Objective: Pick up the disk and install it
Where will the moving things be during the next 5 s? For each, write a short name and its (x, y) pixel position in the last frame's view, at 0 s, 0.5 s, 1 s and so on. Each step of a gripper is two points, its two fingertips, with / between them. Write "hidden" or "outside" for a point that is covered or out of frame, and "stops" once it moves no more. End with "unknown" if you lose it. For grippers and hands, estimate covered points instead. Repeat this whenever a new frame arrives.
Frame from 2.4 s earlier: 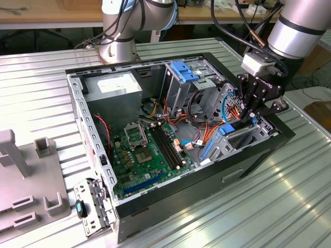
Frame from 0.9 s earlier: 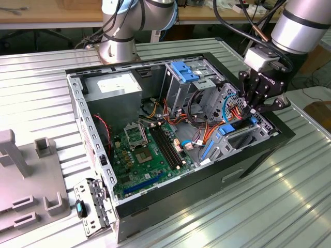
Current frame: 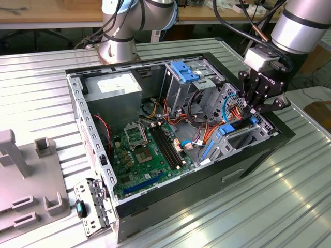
gripper: (248, 114)/(248, 115) (246, 115)/(246, 115) (243, 116)/(243, 116) (249, 106)/(249, 106) (249, 104)/(250, 105) (247, 95)/(247, 96) (244, 89)/(244, 89) (245, 88)/(245, 88) (241, 86)/(247, 91) (239, 86)/(249, 93) (242, 88)/(252, 94)

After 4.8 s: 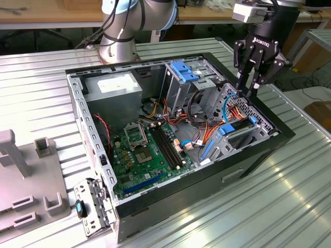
gripper: (242, 88)/(252, 95) (238, 86)/(248, 92) (238, 87)/(248, 93) (238, 89)/(248, 95) (240, 90)/(247, 94) (243, 92)/(245, 93) (245, 96)/(247, 97) (240, 96)/(242, 97) (242, 101)/(244, 102) (244, 103)/(246, 105) (243, 106)/(245, 107)

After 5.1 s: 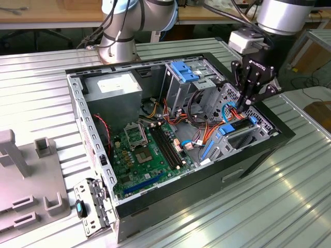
gripper: (242, 106)/(244, 108) (244, 111)/(246, 112) (245, 112)/(247, 114) (244, 113)/(246, 114) (243, 113)/(245, 115) (242, 114)/(244, 115) stops

